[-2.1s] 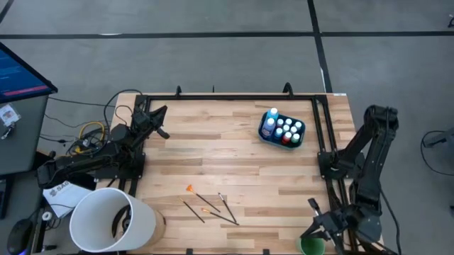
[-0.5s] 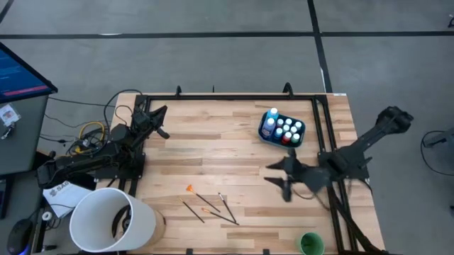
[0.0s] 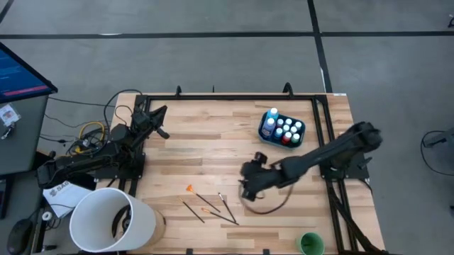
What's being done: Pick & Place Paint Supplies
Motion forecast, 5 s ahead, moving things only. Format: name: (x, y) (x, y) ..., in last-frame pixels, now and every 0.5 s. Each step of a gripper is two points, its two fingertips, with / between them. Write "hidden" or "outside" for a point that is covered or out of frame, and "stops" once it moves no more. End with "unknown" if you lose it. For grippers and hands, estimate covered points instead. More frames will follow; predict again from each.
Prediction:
thin black paintbrush: (228, 208) (228, 208) (228, 208) (228, 208) (232, 211) (233, 212) (233, 212) (233, 212) (233, 213) (235, 212) (240, 211)
right gripper: (242, 172)/(238, 181) (227, 187)/(222, 196) (226, 193)/(221, 200) (225, 196)/(222, 199) (226, 199)/(224, 200) (227, 200)/(225, 201) (228, 200)/(225, 202) (228, 200)/(225, 202) (229, 201)/(226, 202) (232, 200)/(230, 202) (241, 199)/(238, 200)

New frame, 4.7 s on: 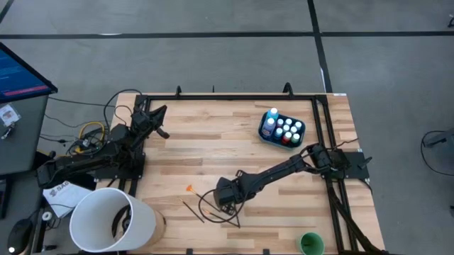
thin black paintbrush: (236, 212) (243, 211) (247, 212) (251, 212) (255, 212) (255, 212) (250, 212) (253, 212) (252, 204) (262, 199) (289, 217)
right gripper: (234, 200)/(231, 201) (245, 199)/(243, 200) (250, 200)/(246, 200) (254, 201)/(250, 201) (258, 202)/(254, 202) (259, 203)/(253, 203) (252, 201)/(248, 202) (250, 200)/(247, 200) (250, 192)/(248, 192) (258, 185)/(256, 187) (281, 198)/(280, 200)

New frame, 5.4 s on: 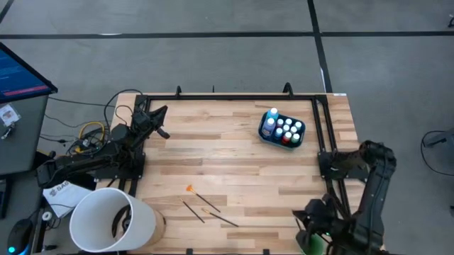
thin black paintbrush: (299, 226) (307, 229) (310, 236) (309, 240) (309, 242) stops
right gripper: (293, 210)/(292, 212) (303, 214)/(302, 216) (305, 219)/(304, 222) (299, 217)/(296, 222) (263, 202)/(259, 208) (226, 187)/(221, 194) (203, 180)/(198, 187) (201, 184)/(196, 192) (198, 189)/(193, 196) (198, 192)/(195, 196) (201, 192)/(200, 194)

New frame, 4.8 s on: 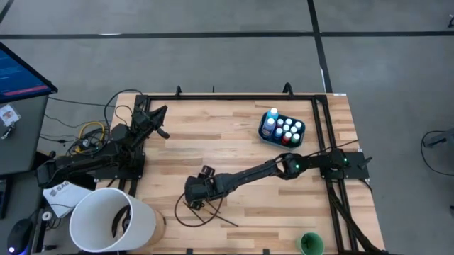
orange fan paintbrush: (204, 199) (215, 196) (226, 192) hidden (278, 220) (297, 230) (300, 232) (304, 235) (307, 237) (309, 237) hidden
right gripper: (198, 193)/(196, 196) (206, 189)/(205, 191) (214, 185)/(213, 187) (232, 193)/(231, 195) (268, 213)/(267, 215) (289, 225)/(289, 227) (293, 227)/(293, 229) (298, 229)/(297, 231) (302, 231)/(301, 234) (306, 229)/(304, 236) (288, 216)/(284, 222)

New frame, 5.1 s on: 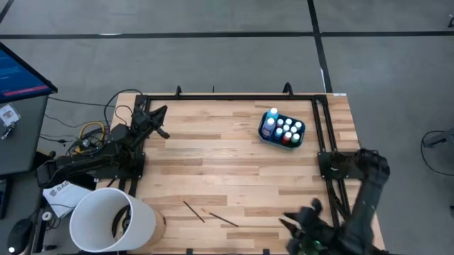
flat orange-tipped paintbrush: (220, 217) (220, 217) (220, 217) (220, 217) (220, 217) (221, 217) (225, 213) (228, 210) hidden hidden (297, 227)
right gripper: (283, 213)/(279, 219) (211, 198)/(209, 205) (208, 199)/(206, 208) (208, 204)/(207, 212) (210, 208)/(209, 213) (212, 211)/(211, 213) (215, 207)/(214, 209) (218, 204)/(217, 206) (223, 204)/(223, 206) (251, 205)/(251, 207) (287, 218)/(287, 220)

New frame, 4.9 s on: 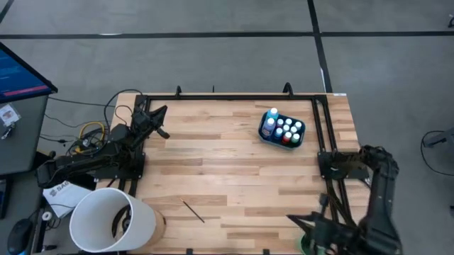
flat orange-tipped paintbrush: (297, 224) (297, 239) (298, 248) (302, 247) (303, 247) (306, 245) stops
right gripper: (287, 215)/(287, 217) (287, 230)/(287, 232) (289, 242)/(289, 244) (293, 241)/(293, 243) (294, 240)/(294, 242) (290, 232)/(289, 238) (239, 212)/(238, 219) (190, 198)/(189, 203) (182, 196)/(179, 205) (177, 194)/(175, 205) (179, 192)/(176, 203)

